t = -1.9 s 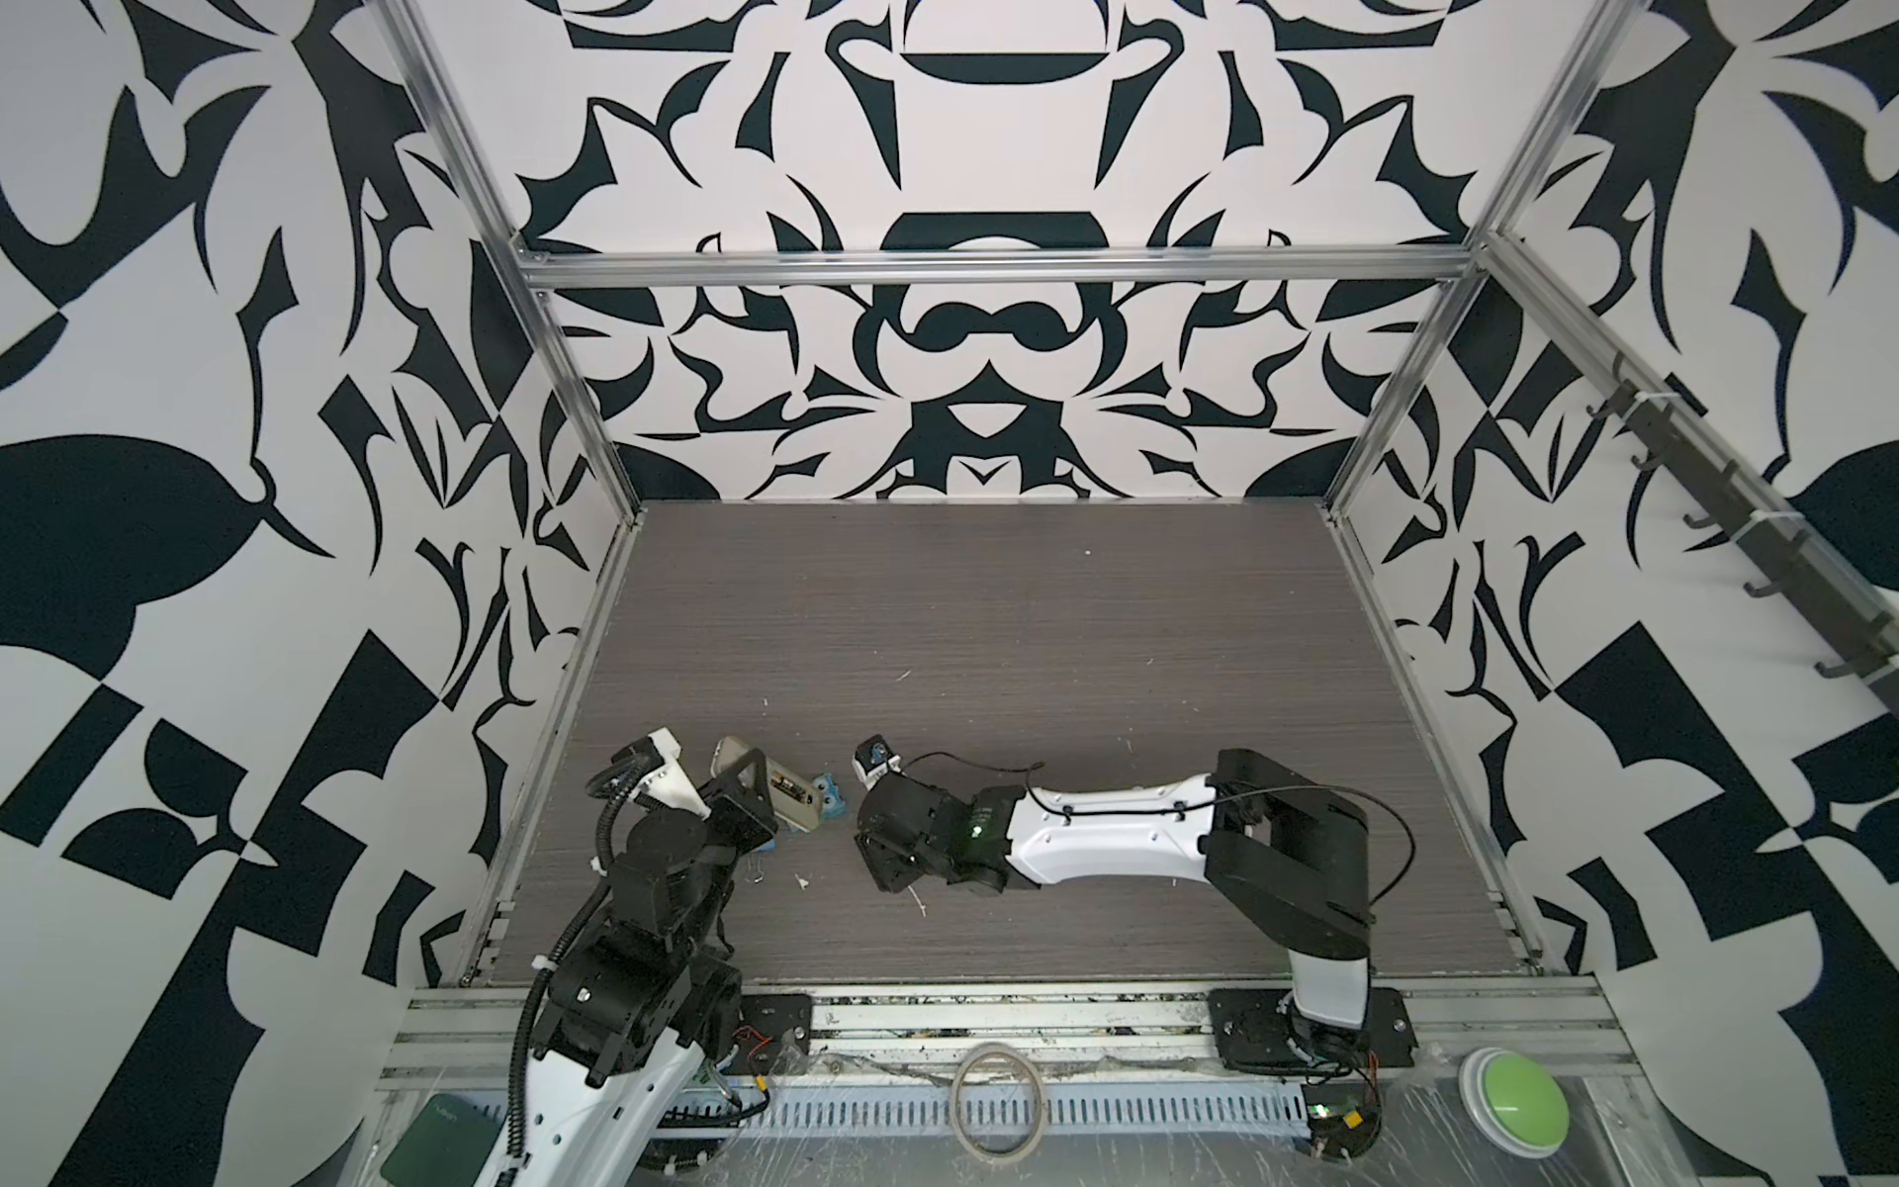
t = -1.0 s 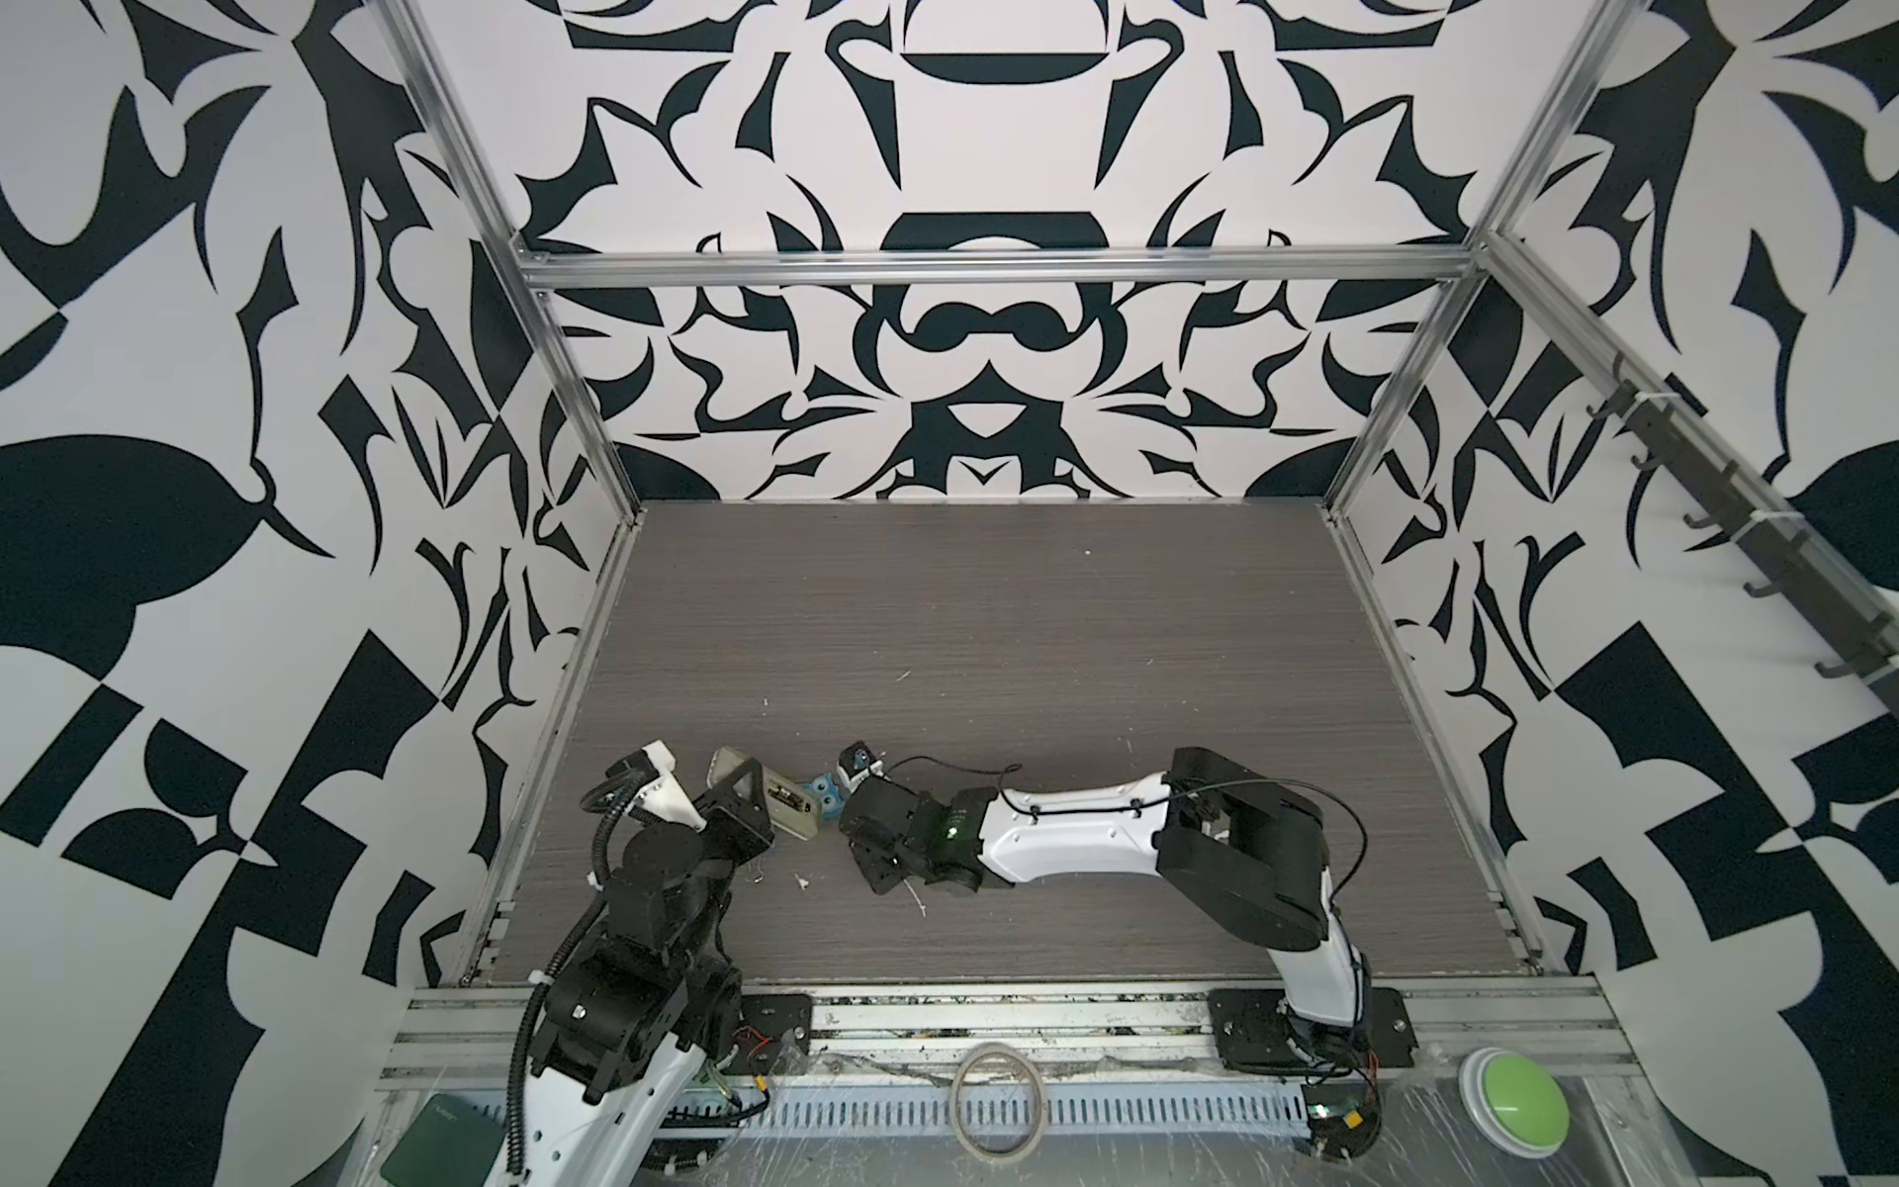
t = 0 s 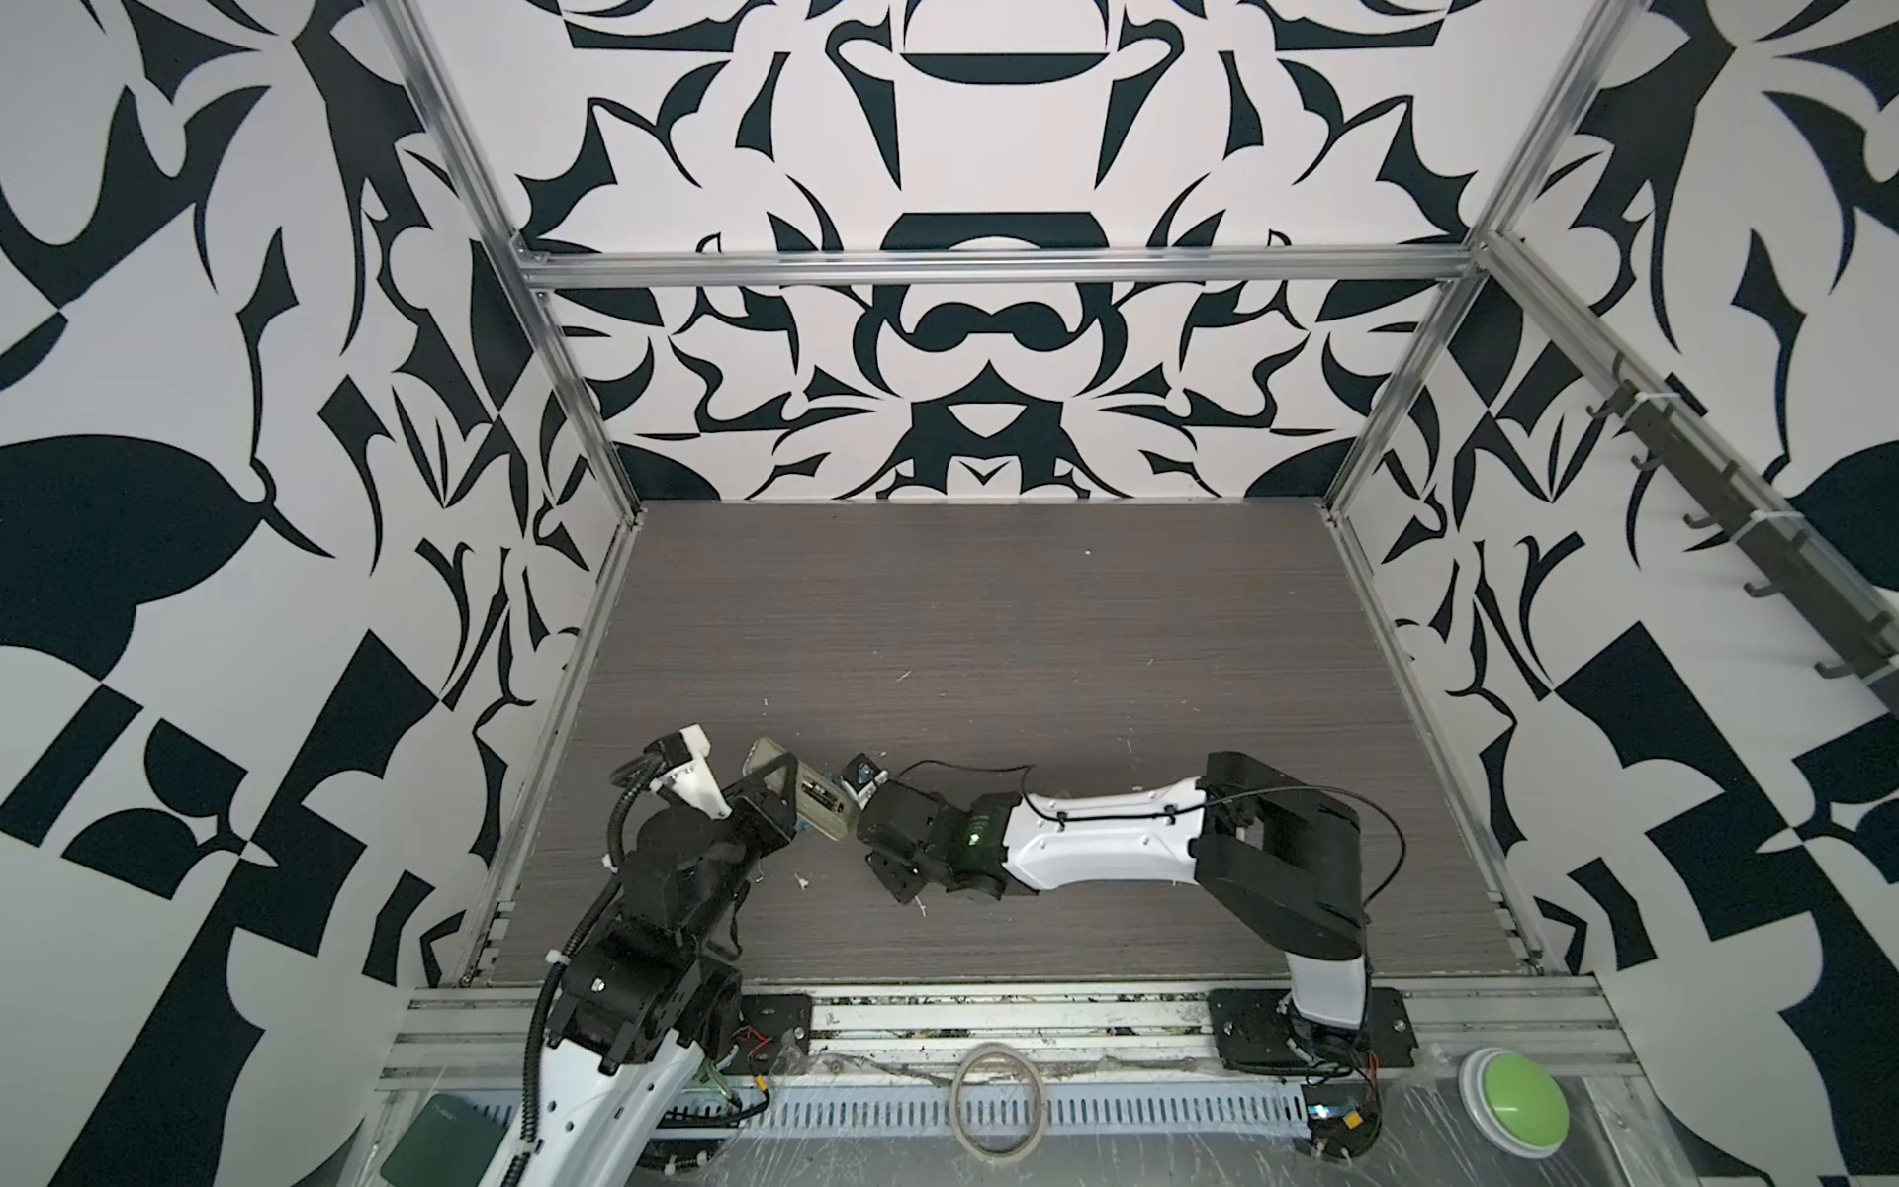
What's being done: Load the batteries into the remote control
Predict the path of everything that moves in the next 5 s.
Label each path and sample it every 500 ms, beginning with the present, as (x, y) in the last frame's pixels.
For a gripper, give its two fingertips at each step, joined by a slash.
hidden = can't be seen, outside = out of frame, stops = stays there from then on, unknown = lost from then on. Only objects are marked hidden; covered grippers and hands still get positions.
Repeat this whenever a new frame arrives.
beige remote control: (801, 789) (826, 804) (851, 819) (865, 832) stops
robot's left gripper: (780, 765)/(793, 758) (817, 766)/(829, 761) (841, 785)/(851, 782) (852, 803)/(861, 800) stops
robot's right gripper: (886, 841)/(891, 836) (942, 852)/(946, 847) (971, 851)/(975, 846) (973, 849)/(977, 844) (966, 858)/(982, 835) (977, 861)/(991, 839) (981, 861)/(993, 845) (985, 866)/(995, 852) (989, 864)/(993, 857) (993, 863)/(997, 858) (999, 837)/(1003, 832)

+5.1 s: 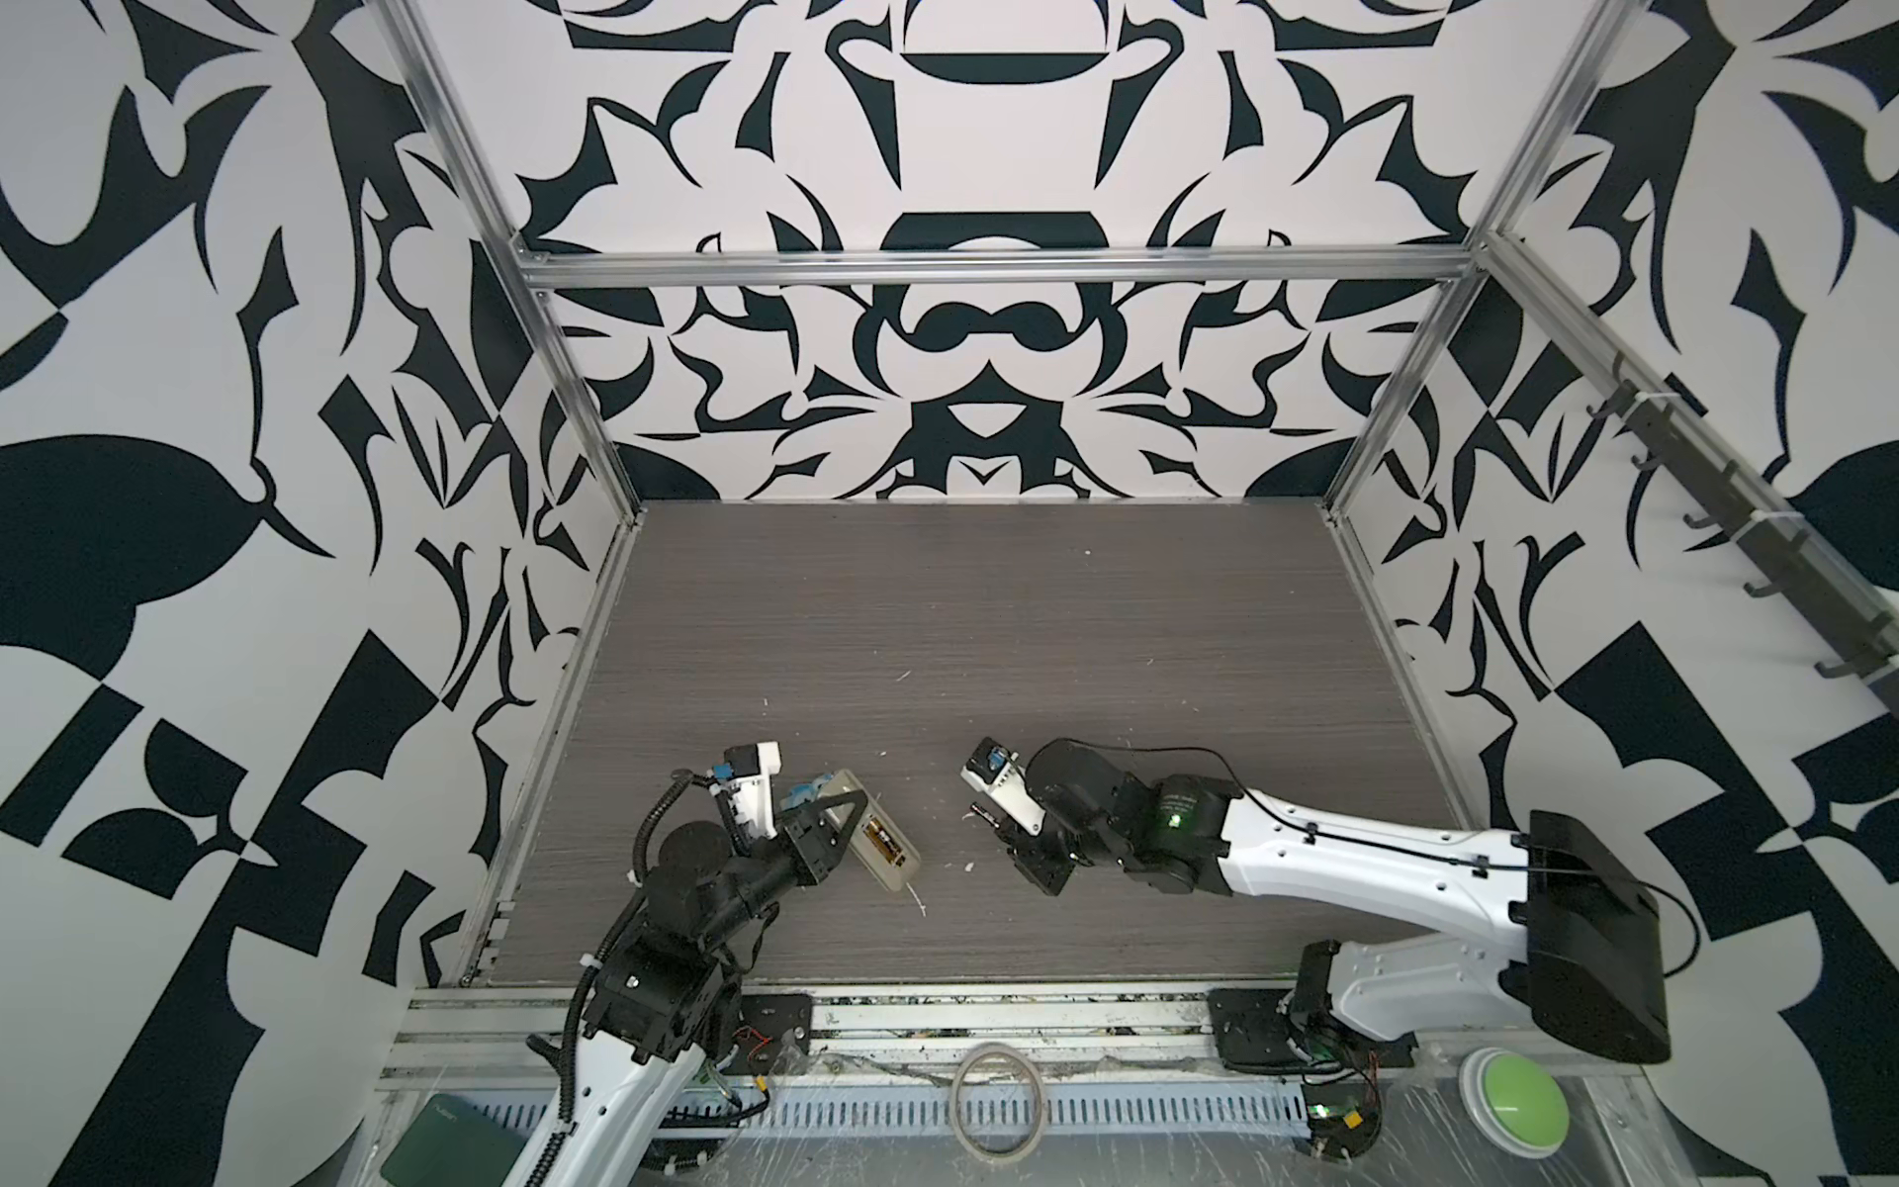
black and gold battery: (988, 822) (957, 831) (924, 845) (901, 850) stops
robot's right gripper: (999, 834)/(1003, 828) (965, 850)/(968, 843) (936, 862)/(939, 855) (918, 864)/(921, 857) (908, 860)/(911, 854) stops

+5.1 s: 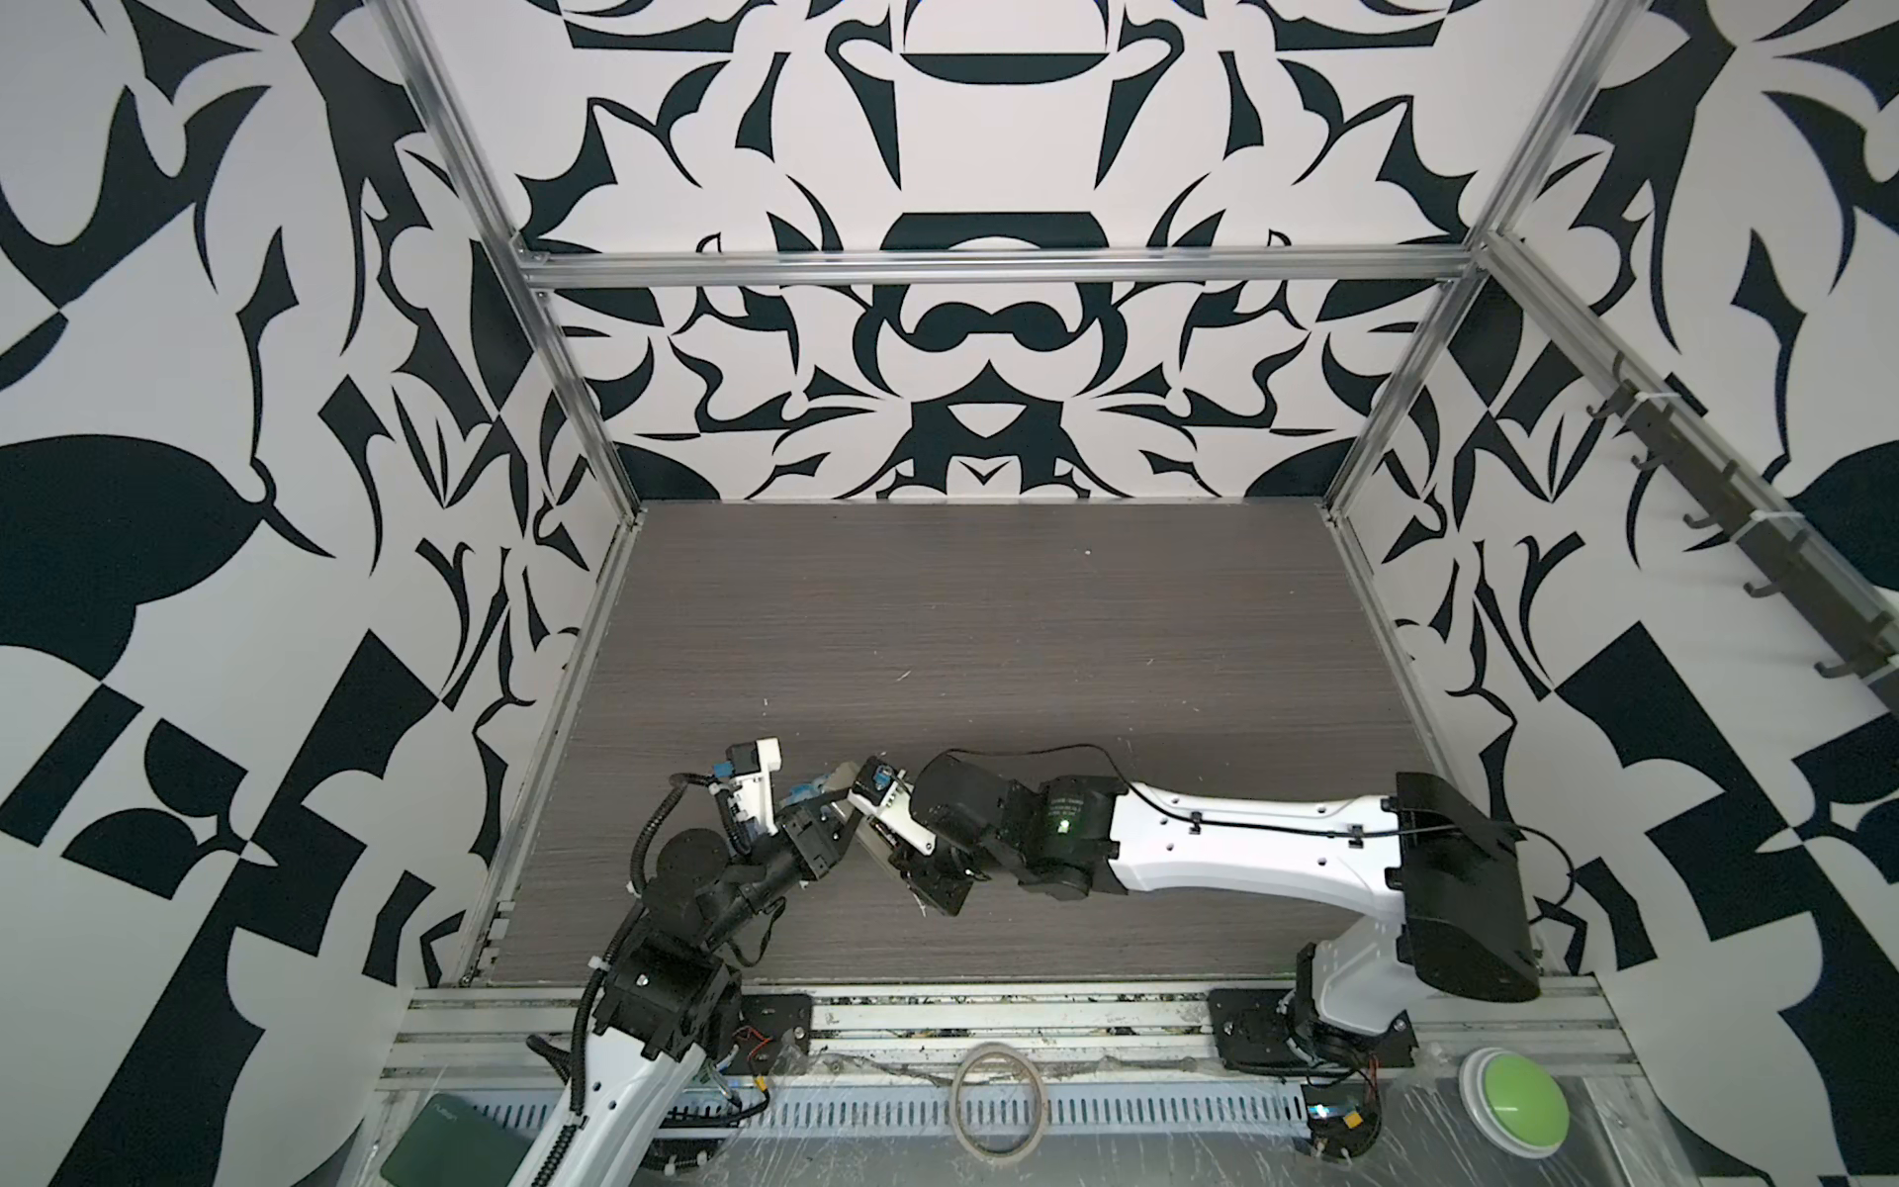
beige remote control: (872, 825) (884, 837) (898, 858) (909, 876) stops
black and gold battery: (890, 843) (900, 852) (909, 872) (917, 890) hidden hidden hidden hidden hidden hidden hidden
robot's left gripper: (864, 793)/(871, 791) (873, 803)/(880, 802) (889, 821)/(895, 819) (902, 842)/(907, 841) stops
robot's right gripper: (893, 864)/(902, 846) (888, 867)/(903, 838) (896, 853)/(909, 820) (946, 897)/(946, 852) (941, 935)/(935, 901) (932, 941)/(925, 909) (930, 938)/(923, 907) (941, 933)/(934, 898) (935, 939)/(929, 905) stops

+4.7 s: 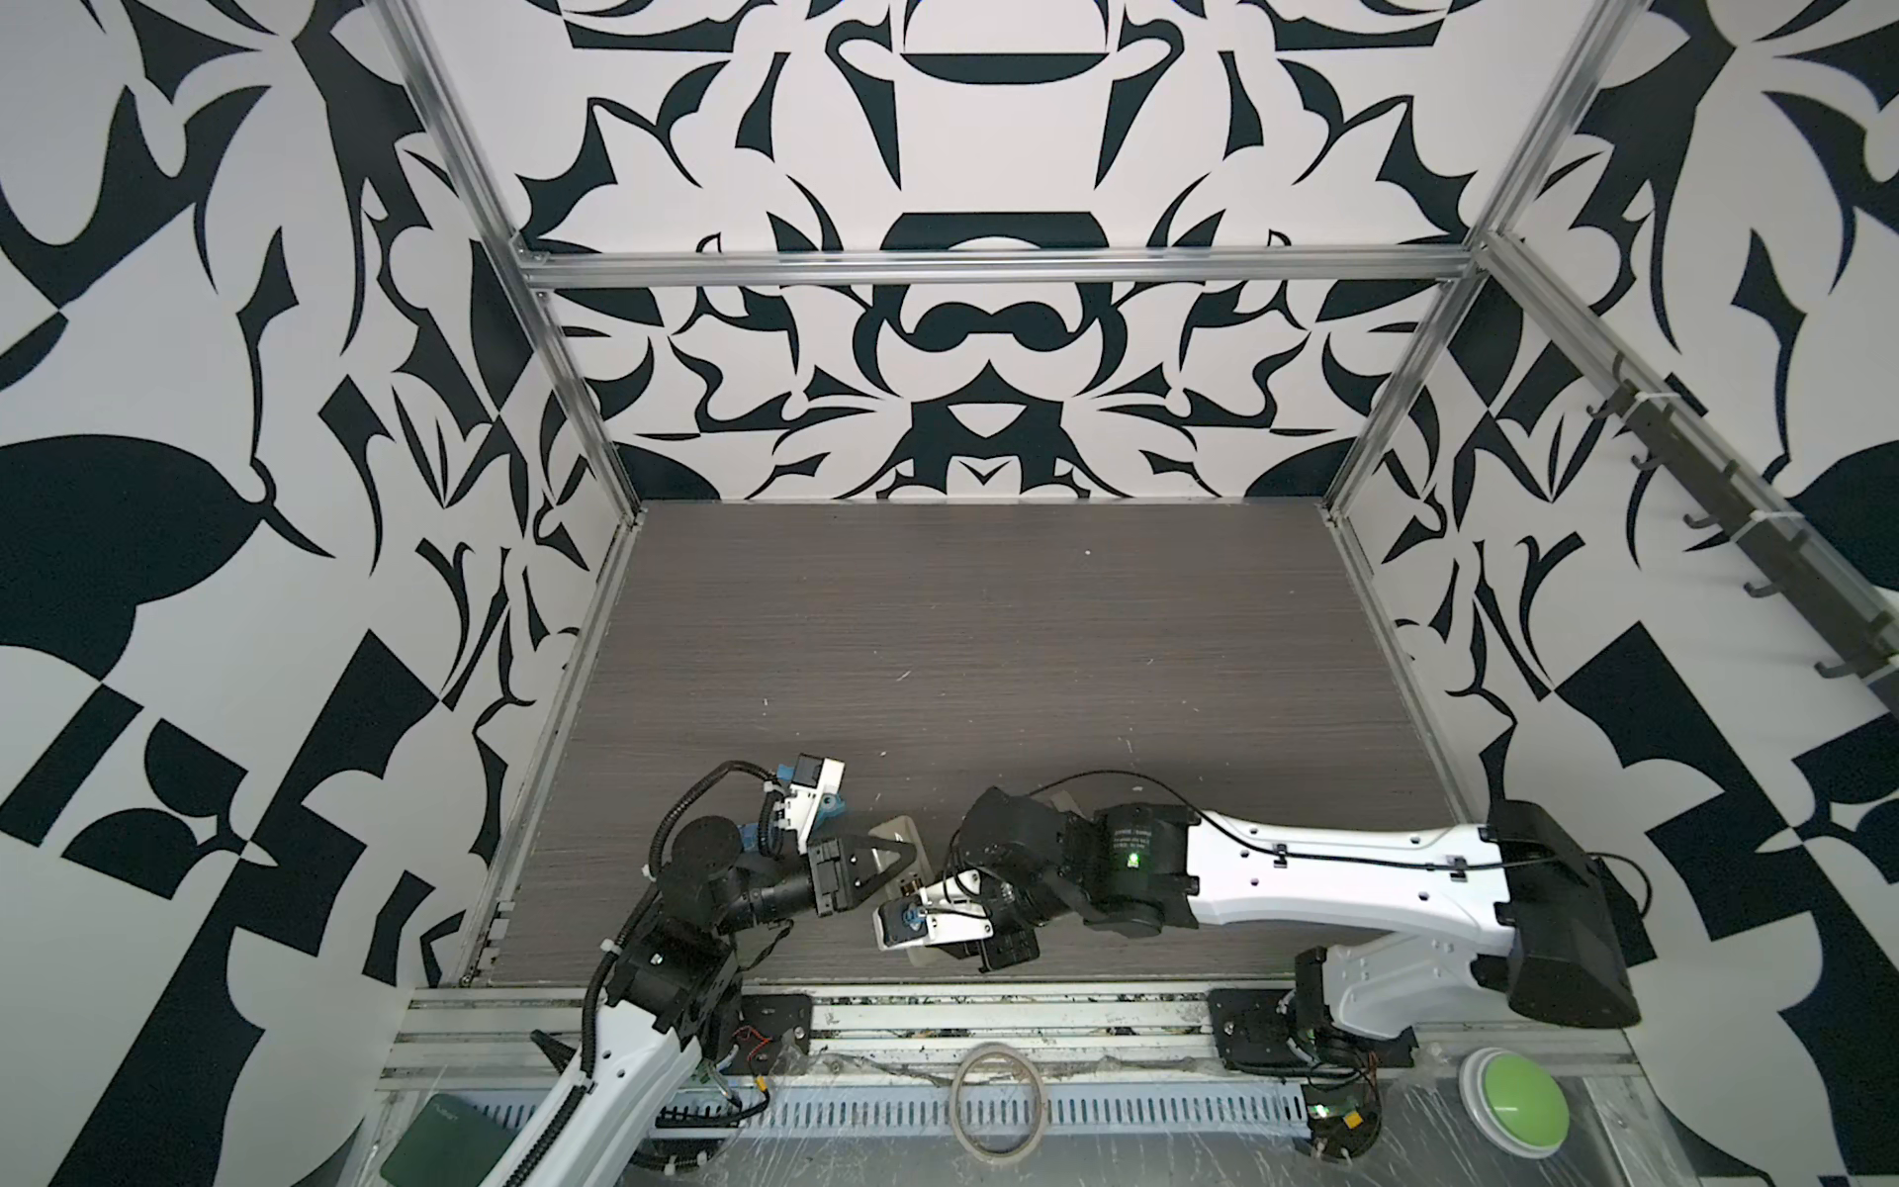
robot's right gripper: (930, 945)/(923, 913) (924, 943)/(919, 916) (921, 935)/(916, 913) (919, 926)/(916, 909) (917, 916)/(915, 904) (905, 899)/(904, 887) (899, 883)/(899, 872) stops

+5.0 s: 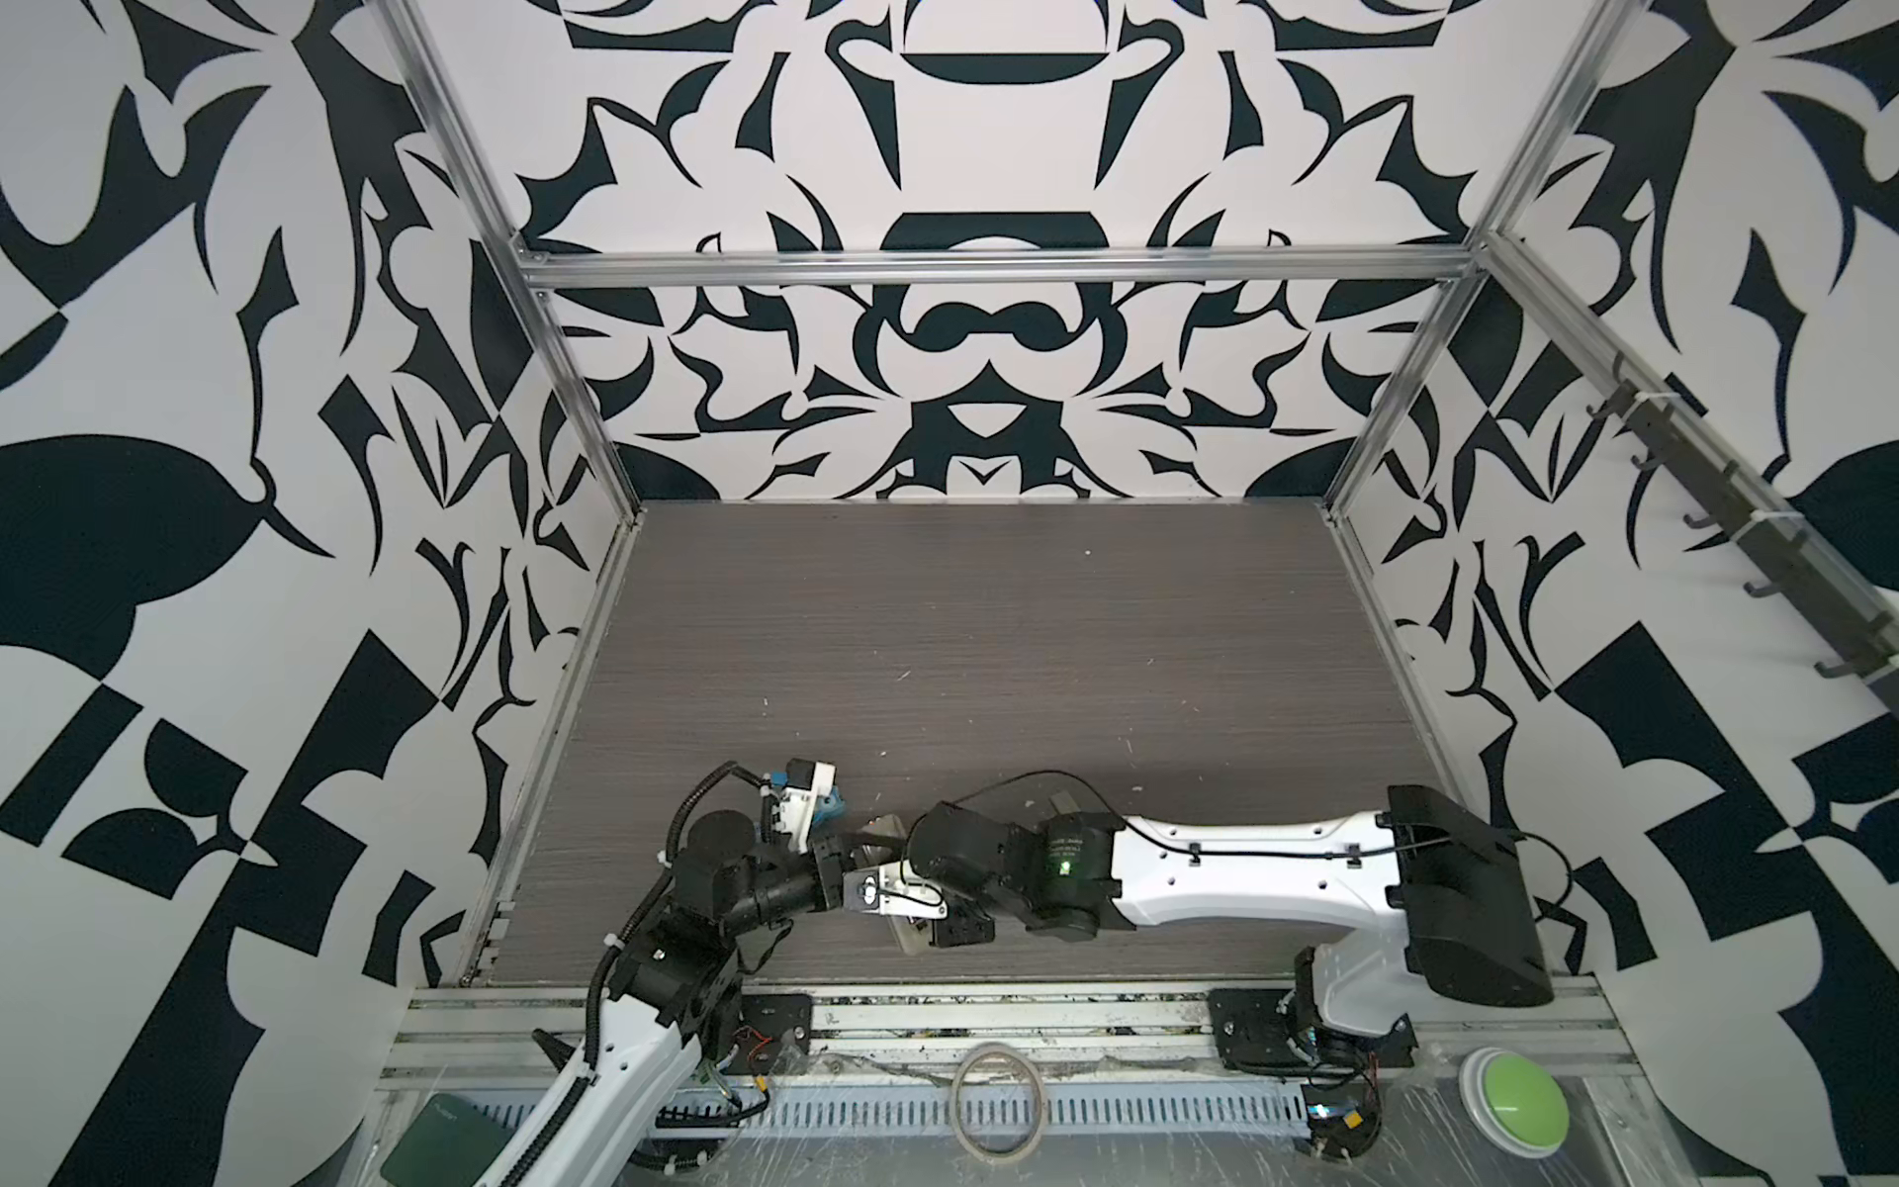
robot's right gripper: (910, 883)/(910, 881) (910, 880)/(911, 861) (959, 860)/(974, 806) (1026, 808)/(1061, 764) (1054, 813)/(1097, 775) (1062, 824)/(1104, 791) (1065, 837)/(1101, 809) (1059, 832)/(1089, 808) (1063, 834)/(1086, 815) stops

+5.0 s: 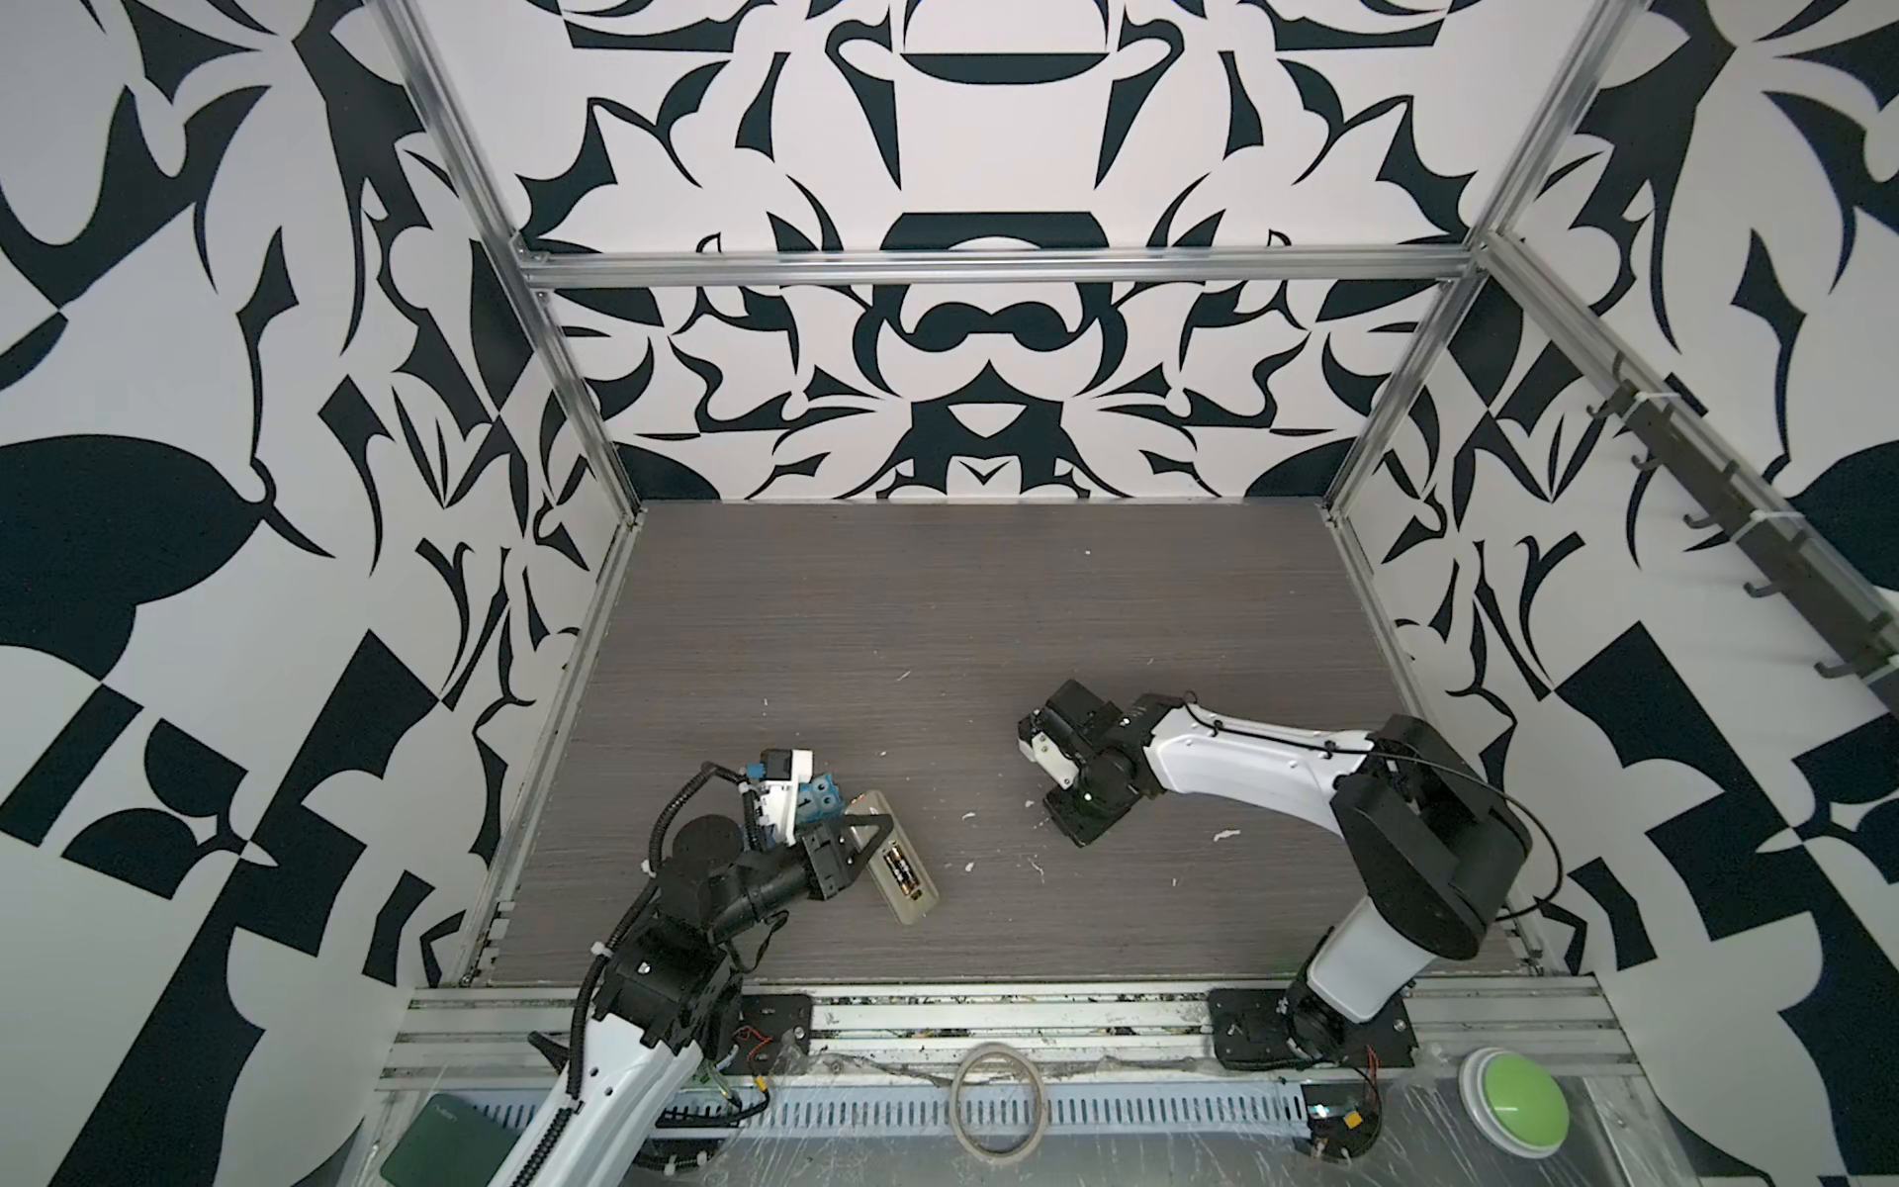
beige remote control: (890, 855) (888, 850) (886, 848) (885, 846) (884, 846) (882, 846) (878, 839) (868, 823) (861, 814) stops
black and gold battery: (905, 869) (903, 865) (901, 862) (900, 859) (898, 858) (897, 858) (893, 850) (883, 833) stops
beige battery cover: hidden hidden hidden hidden hidden hidden (994, 828) (987, 824) (952, 821) (902, 819) (884, 814)
robot's left gripper: (883, 823)/(891, 823) (881, 820)/(888, 819) (878, 819)/(885, 818) (875, 815)/(883, 815) (874, 815)/(883, 814) (872, 814)/(881, 814) (868, 810)/(876, 809) (852, 793)/(860, 790) stops
robot's right gripper: (1066, 830)/(1079, 820) (1052, 835)/(1064, 824) (1023, 852)/(1034, 839) (1022, 862)/(1035, 844) (1022, 868)/(1042, 841) (1025, 866)/(1040, 845) (1024, 862)/(1034, 847) (1010, 841)/(1019, 825) (966, 853)/(975, 835) (920, 845)/(929, 827) (901, 836)/(911, 818)

